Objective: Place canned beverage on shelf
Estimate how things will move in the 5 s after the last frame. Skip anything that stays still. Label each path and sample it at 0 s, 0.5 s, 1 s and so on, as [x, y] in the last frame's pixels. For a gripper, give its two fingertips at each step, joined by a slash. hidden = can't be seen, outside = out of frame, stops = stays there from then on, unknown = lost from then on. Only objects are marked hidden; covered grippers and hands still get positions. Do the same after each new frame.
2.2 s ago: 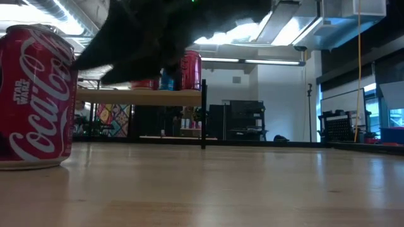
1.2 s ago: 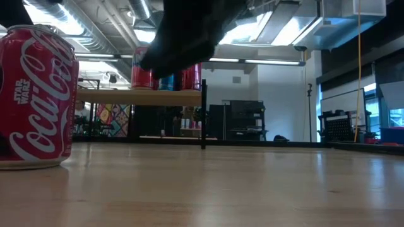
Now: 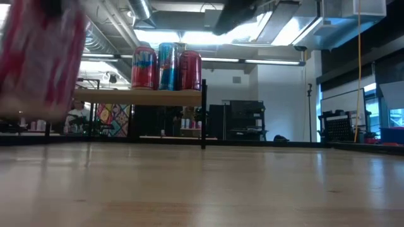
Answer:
red Coca-Cola can: [39, 56] [114, 11] [113, 30] [117, 49] [120, 65] [121, 70] stops
robot's left gripper: [65, 48]/[62, 30] [118, 2]/outside [118, 21]/[117, 12] [118, 45]/[122, 39] [125, 58]/[127, 52] [124, 68]/[125, 62] [125, 70]/[128, 64] [127, 53]/[131, 48] [136, 18]/[140, 1] outside outside
robot's right gripper: [221, 25]/[216, 38] [251, 6]/[243, 21] [262, 20]/[258, 31] [260, 27]/[255, 37] [260, 26]/[254, 36] [258, 25]/[252, 35] [257, 24]/[251, 35] [256, 24]/[250, 34] [256, 8]/[250, 24] outside/[254, 1] outside

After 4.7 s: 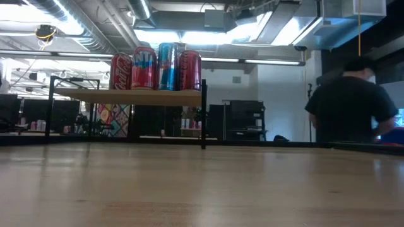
robot's left gripper: outside outside outside outside outside outside outside outside outside [10, 36]/outside outside
robot's right gripper: outside outside outside outside outside outside outside outside outside outside outside/[248, 19]

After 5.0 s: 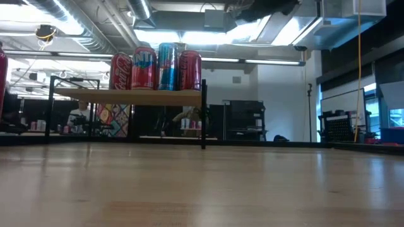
red Coca-Cola can: [0, 96] [0, 96] [0, 96] [9, 87] [57, 39] [95, 37] [109, 53] [113, 66] [114, 68] stops
robot's left gripper: outside outside outside outside [55, 26]/[42, 3] [99, 27]/[96, 17] [106, 47]/[108, 41] [112, 62]/[114, 56] [115, 64]/[117, 58] [115, 64]/[118, 58] [113, 53]/[116, 47]
robot's right gripper: outside/[248, 19] outside/[250, 22] outside/[251, 21] outside/[252, 21] [246, 12]/[242, 30] [243, 39]/[245, 49] [247, 49]/[246, 58] [248, 53]/[246, 60] [245, 52]/[244, 60] stops

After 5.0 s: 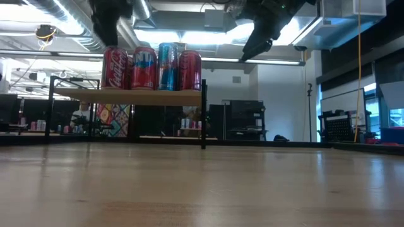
robot's left gripper: [113, 53]/[116, 47] outside outside outside outside outside [115, 24]/outside [112, 44]/[93, 21] [110, 54]/[90, 31] stops
robot's right gripper: [244, 52]/[243, 59] [242, 48]/[244, 59] [245, 21]/[246, 32] outside [299, 14]/[299, 15] [308, 8]/[308, 8] [326, 36]/[326, 37] [317, 59]/[317, 60] stops

